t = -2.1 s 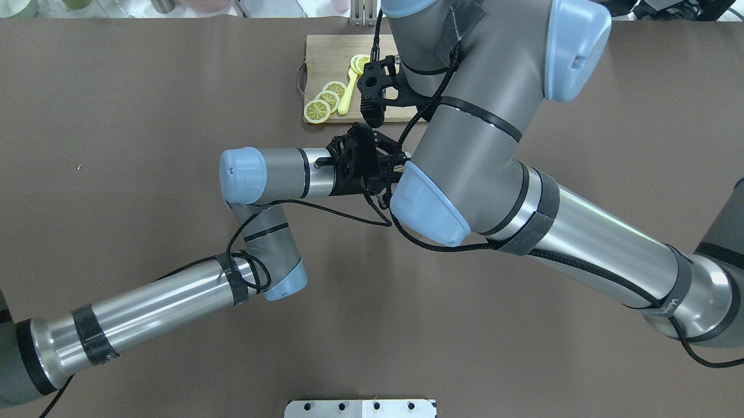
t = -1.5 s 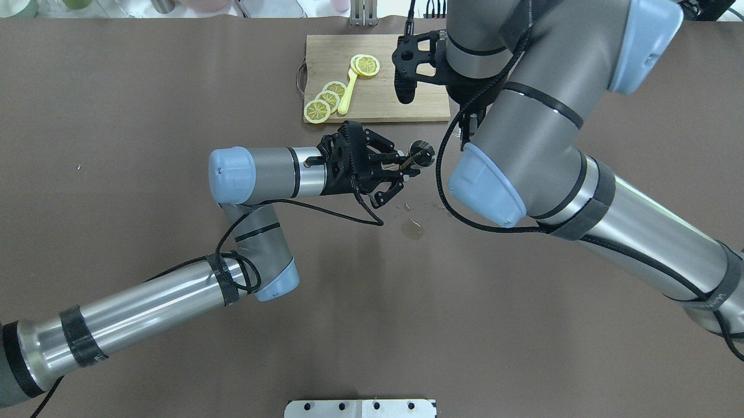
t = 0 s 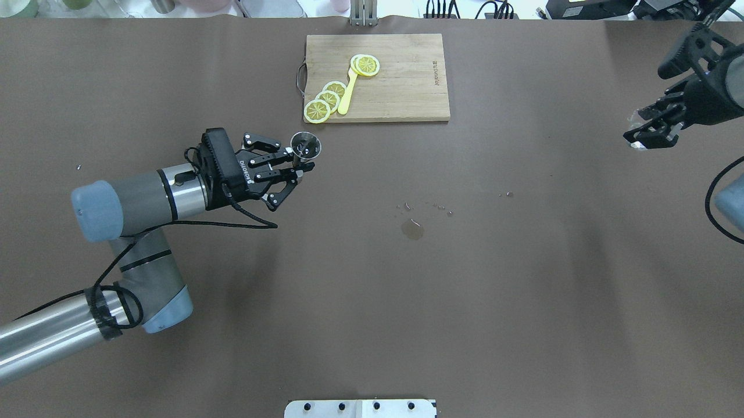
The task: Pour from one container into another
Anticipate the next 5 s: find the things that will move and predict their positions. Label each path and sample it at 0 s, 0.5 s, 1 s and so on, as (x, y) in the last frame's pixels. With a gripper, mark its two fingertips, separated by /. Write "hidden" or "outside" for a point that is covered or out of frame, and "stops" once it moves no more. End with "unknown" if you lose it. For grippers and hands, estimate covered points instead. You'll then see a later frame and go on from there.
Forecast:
steel double-cone jigger: (306, 152) (232, 163) (193, 164) (157, 168) (144, 173) (131, 178) (122, 180) (114, 187) (112, 190) (105, 194) (106, 194)
small clear glass: (639, 132) (660, 151) (663, 166) (657, 178) (651, 181) stops
robot's left gripper: (317, 155)/(321, 165) (248, 159)/(254, 168) (208, 160)/(216, 168) (170, 161)/(180, 167) (151, 171)/(162, 174) (141, 172)/(152, 175) (131, 174)/(142, 176) (120, 180)/(131, 181) (116, 186)/(126, 187) stops
robot's right gripper: (622, 142)/(635, 122) (646, 156)/(660, 138) (656, 172)/(669, 156) (646, 183)/(658, 166) (639, 187)/(651, 171) (634, 187)/(646, 171) (632, 187)/(644, 171) (631, 189)/(644, 173) (628, 198)/(648, 171) (631, 202)/(651, 175) (668, 198)/(687, 171)

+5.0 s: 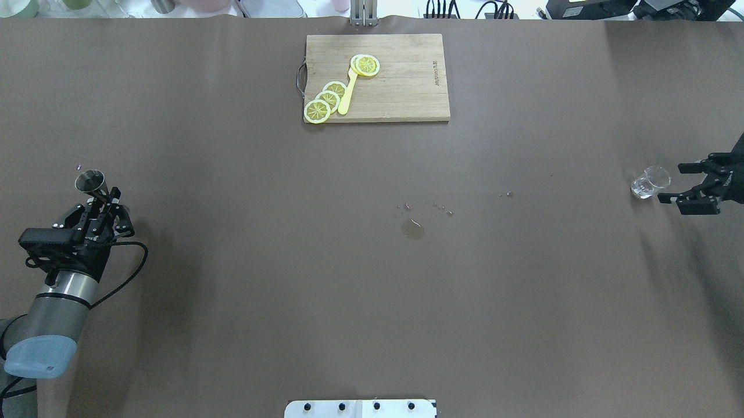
steel double-cone jigger: (106, 194) (107, 194) (110, 196) (114, 197) (118, 199) (121, 200) (121, 200) (118, 209) stops
robot's left gripper: (111, 186)/(122, 187) (112, 187)/(122, 187) (113, 188)/(124, 189) (117, 190)/(128, 190) (122, 191)/(133, 191) (125, 192)/(135, 192) (126, 192)/(136, 193) (122, 192)/(139, 193) (119, 193)/(144, 195) (115, 194)/(148, 196) (104, 194)/(150, 197)
robot's right gripper: (664, 199)/(683, 172) (732, 219)/outside outside outside outside outside outside outside outside outside outside

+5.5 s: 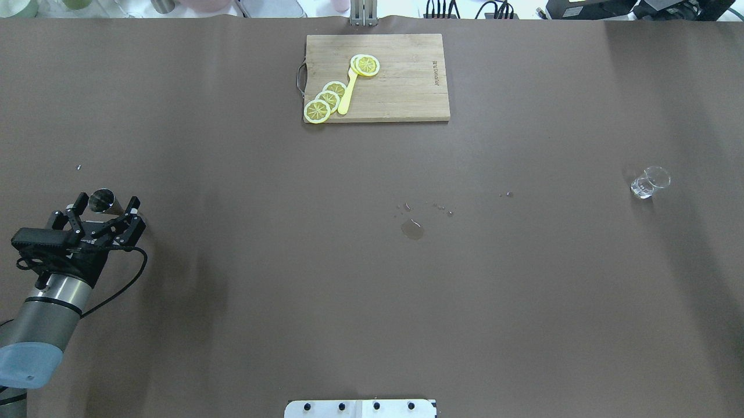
robot's left gripper: (90, 191)/(138, 196) (77, 187)/(126, 195) (77, 173)/(127, 184) (93, 162)/(139, 177) (107, 136)/(150, 155) (114, 120)/(154, 140) (101, 105)/(140, 129) (49, 104)/(87, 126) outside outside outside

